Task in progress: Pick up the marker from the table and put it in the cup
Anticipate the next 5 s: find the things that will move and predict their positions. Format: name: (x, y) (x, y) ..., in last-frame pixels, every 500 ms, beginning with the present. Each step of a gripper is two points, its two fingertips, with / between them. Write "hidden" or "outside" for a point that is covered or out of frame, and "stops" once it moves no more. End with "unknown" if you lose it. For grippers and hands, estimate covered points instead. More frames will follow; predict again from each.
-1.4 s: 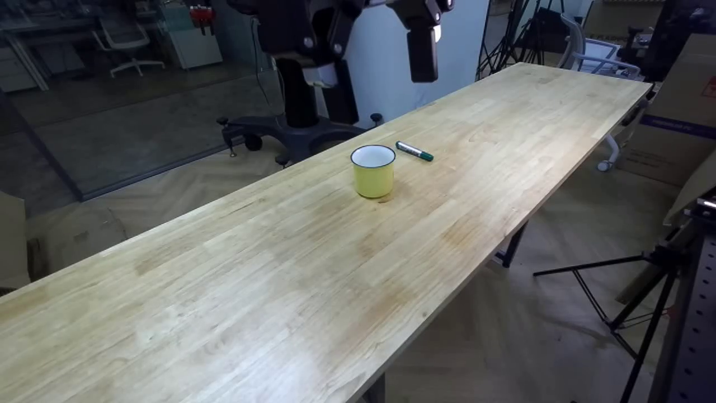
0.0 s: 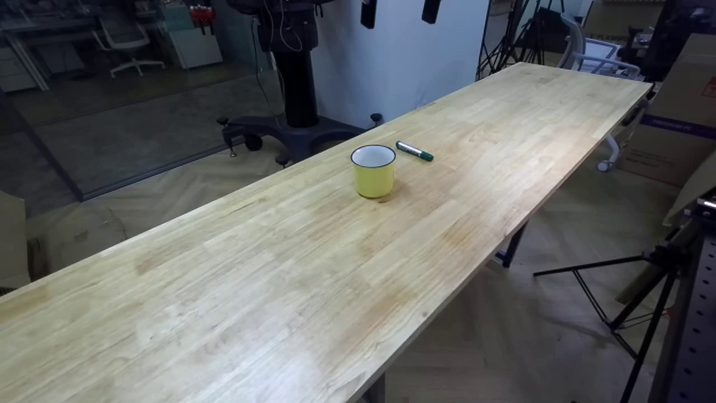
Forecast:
gripper: (424, 20)/(368, 25) (486, 11)/(447, 19) (482, 41)/(451, 48) (474, 51)/(443, 59) (455, 79)/(429, 90) (445, 101)/(422, 114) (446, 110)/(423, 124) (441, 127)/(421, 143) (432, 140)/(420, 149) (429, 147)/(428, 148) (428, 151)/(428, 151)

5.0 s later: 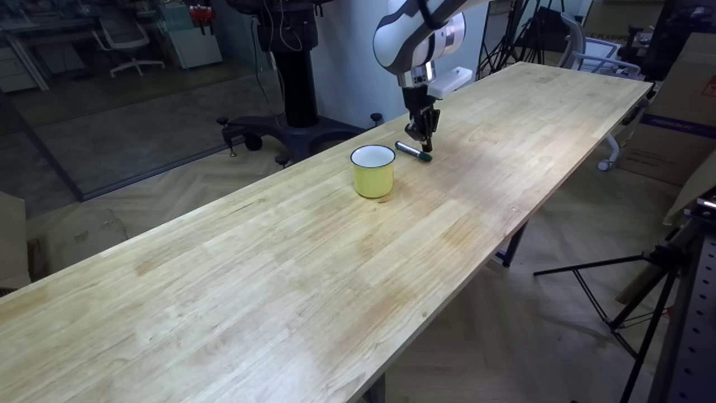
gripper: (428, 151)/(428, 151) (421, 146)/(421, 146) (407, 143)/(407, 143) (409, 133)/(399, 139) (425, 135)/(406, 145) (427, 147)/(414, 153) (424, 152)/(421, 153) (426, 153)/(426, 153) (428, 151)/(423, 154) (430, 141)/(414, 149) (431, 135)/(411, 146)

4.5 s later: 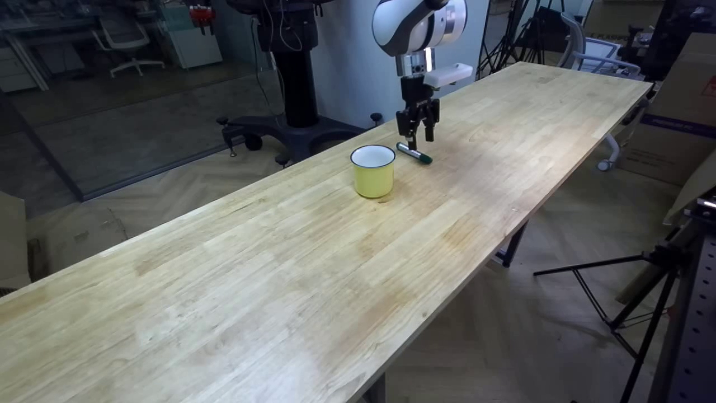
green and white marker: (414, 153) (414, 153) (414, 153) (415, 153) (415, 150) (394, 137) (362, 121) (360, 125) (379, 128) (407, 104) (435, 80)
gripper: (430, 142)/(415, 150) (431, 135)/(411, 146) (434, 142)/(414, 153) (432, 150)/(419, 158) (428, 153)/(423, 156) (408, 139)/(403, 142) (368, 126)/(362, 129) (370, 133)/(364, 136) (385, 136)/(378, 139) (406, 124)/(397, 128) (458, 80)/(449, 86)

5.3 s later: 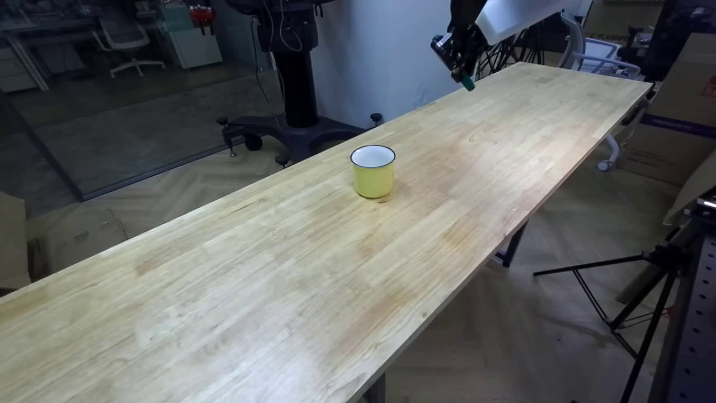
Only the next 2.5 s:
green and white marker: (454, 64) (439, 78) (424, 89) (404, 83) (364, 110) (357, 124)
gripper: (465, 72)/(456, 77) (447, 97)/(440, 101) (438, 99)/(431, 103) (417, 93)/(410, 96) (375, 118)/(369, 122) (368, 132)/(363, 137)

